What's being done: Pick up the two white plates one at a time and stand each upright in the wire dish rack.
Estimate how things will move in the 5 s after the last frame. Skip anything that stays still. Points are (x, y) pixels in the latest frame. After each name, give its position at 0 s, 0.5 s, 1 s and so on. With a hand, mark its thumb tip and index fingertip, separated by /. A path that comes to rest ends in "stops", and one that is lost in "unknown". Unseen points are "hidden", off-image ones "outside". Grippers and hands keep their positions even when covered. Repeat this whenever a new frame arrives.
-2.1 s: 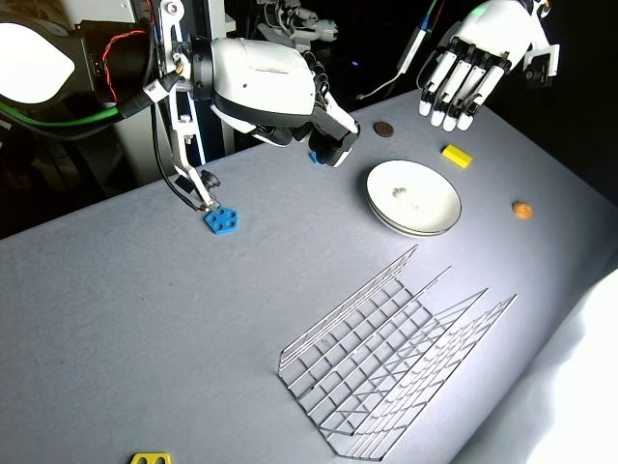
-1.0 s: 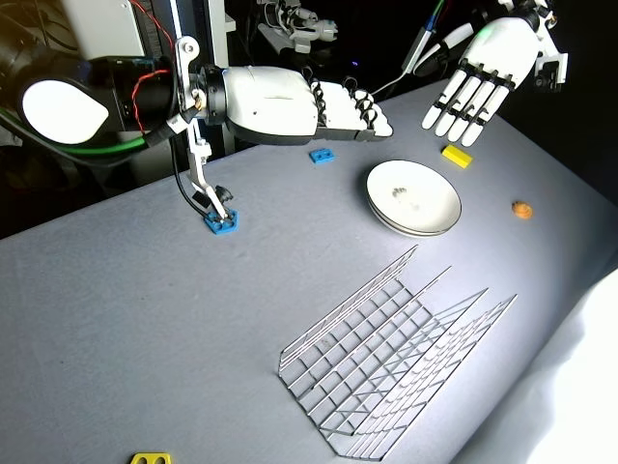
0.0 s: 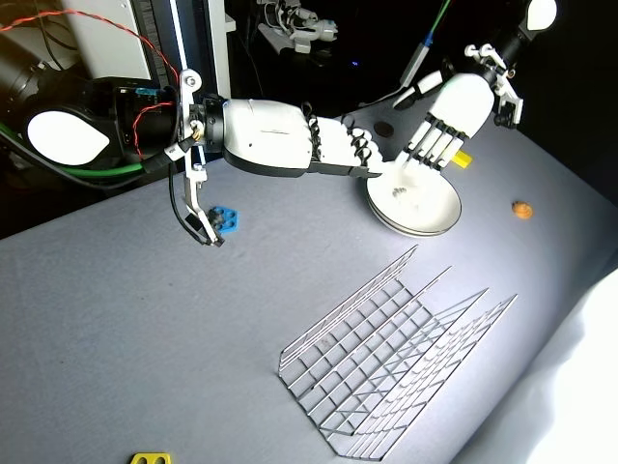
white plate with dark rim: (413, 196) (413, 196) (413, 196) (413, 196) (402, 194) (400, 195) (401, 197) (400, 198) (398, 196) (397, 194) (394, 189)
left robot hand: (309, 150)/(379, 160) (309, 152)/(377, 161) (312, 160)/(382, 167) (318, 176)/(390, 180) (316, 193)/(401, 182) (330, 209)/(407, 188) (348, 221)/(408, 196) (362, 219)/(397, 199) (364, 212)/(390, 195) (364, 210)/(389, 193) (364, 199)/(388, 185)
right robot hand: (395, 107)/(397, 164) (403, 121)/(410, 180) (406, 125)/(414, 185) (404, 126)/(411, 186) (385, 131)/(391, 188) (378, 133)/(388, 187) (375, 133)/(390, 186) (375, 133)/(390, 185) (377, 129)/(392, 182) (390, 116)/(400, 177) (403, 110)/(413, 175)

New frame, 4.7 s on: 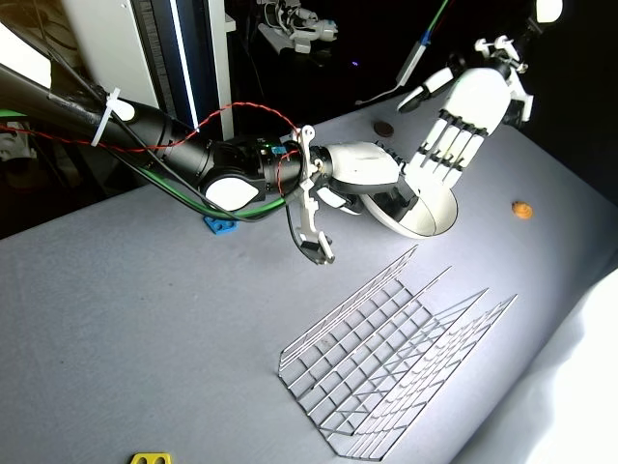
white plate with dark rim: (397, 193) (392, 186) (386, 179) (386, 171) (390, 162) (399, 192) (408, 222) (411, 255) (407, 282) (402, 292) (400, 305)
left robot hand: (364, 209)/(388, 191) (363, 192)/(389, 181) (362, 176)/(389, 171) (366, 159)/(393, 159) (372, 143)/(400, 146) (378, 168)/(409, 172) (384, 192)/(419, 197) (389, 220)/(425, 228) (391, 245)/(424, 258) (390, 258)/(421, 273) (390, 270)/(421, 287)
right robot hand: (397, 111)/(405, 178) (407, 109)/(419, 173) (416, 106)/(434, 169) (422, 105)/(442, 169) (425, 104)/(446, 171) (419, 110)/(441, 173) (414, 115)/(435, 175) (410, 119)/(430, 178) (411, 124)/(430, 184) (413, 128)/(432, 188) (413, 130)/(432, 190)

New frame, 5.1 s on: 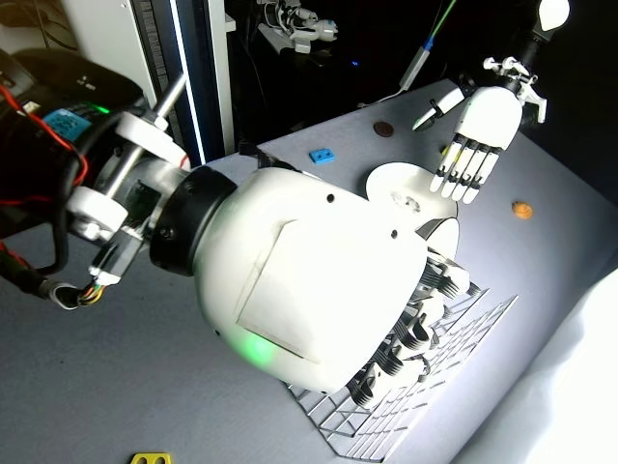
white plate with dark rim: (401, 308) (405, 306) (402, 326) (405, 331) (408, 336) (402, 343) (398, 349) (393, 354) (390, 359) (389, 362) (389, 364)
left robot hand: (391, 273)/(423, 290) (398, 270)/(427, 288) (405, 279)/(429, 304) (410, 286)/(433, 311) (416, 293)/(437, 317) (408, 301)/(430, 324) (403, 307)/(425, 331) (396, 313)/(419, 337) (393, 319)/(414, 343) (392, 324)/(412, 348) (396, 327)/(415, 354)

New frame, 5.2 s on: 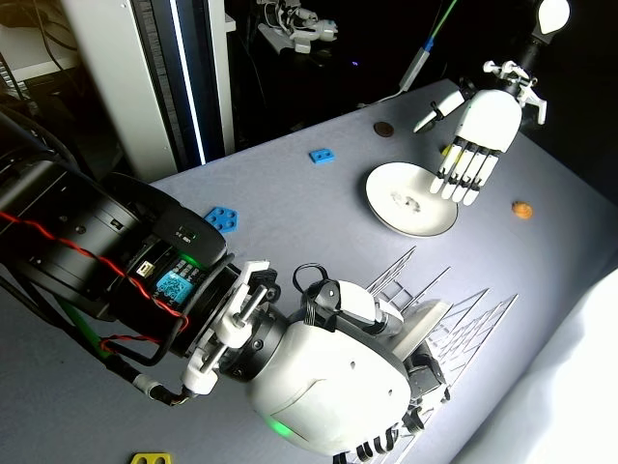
white plate with dark rim: (411, 200) (411, 200) (412, 200) (416, 199) (427, 194) hidden (427, 194) stops
left robot hand: (399, 328)/(418, 357) (410, 320)/(433, 362) (420, 311)/(452, 364) (432, 301)/(483, 359) (456, 252)/(554, 295) (436, 184)/(562, 184) (389, 159)/(503, 139) (375, 179)/(477, 147) (378, 187)/(470, 155) (381, 193)/(464, 168) (383, 199)/(458, 181)

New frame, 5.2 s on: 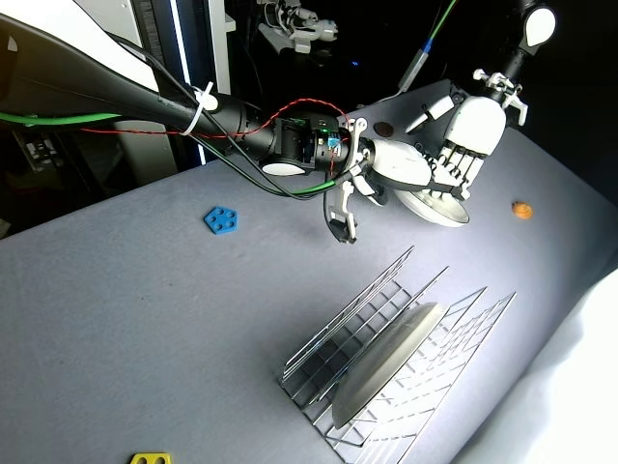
white plate with dark rim: (427, 194) (427, 194) (426, 194) (417, 198) (406, 202) (403, 193) (406, 180) (412, 189) (418, 198) (422, 211) (418, 234)
left robot hand: (384, 202)/(456, 187) (391, 203)/(434, 191) (392, 204)/(423, 194) (383, 207)/(412, 198) (375, 202)/(403, 197) (378, 181)/(404, 182) (385, 159)/(411, 167) (390, 167)/(417, 175) (394, 175)/(424, 184) (398, 185)/(428, 195) (396, 205)/(427, 219)
right robot hand: (407, 131)/(424, 192) (407, 131)/(424, 192) (407, 131)/(425, 192) (412, 130)/(431, 192) (419, 131)/(441, 194) stops

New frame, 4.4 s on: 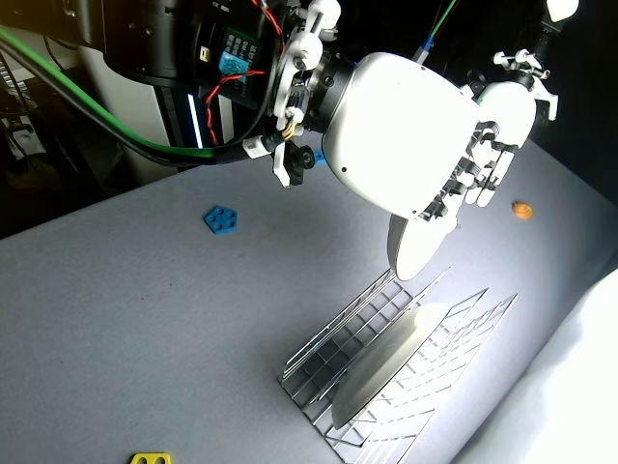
white plate with dark rim: (389, 365) (389, 365) (389, 365) (389, 365) (389, 365) (390, 366) (390, 368) (390, 370) (391, 374) (392, 377) (392, 381)
white plate with dark rim: (423, 206) (419, 229) (408, 251) (392, 273) (392, 277) (399, 278) (401, 284) (398, 288) (396, 291) stops
left robot hand: (398, 181)/(429, 190) (396, 201)/(427, 214) (389, 220)/(419, 237) (377, 240)/(406, 260) (377, 246)/(406, 266) (384, 248)/(415, 269) (387, 253)/(418, 274) (385, 258)/(416, 279) (383, 262)/(413, 283) (380, 265)/(409, 286) (380, 262)/(415, 289)

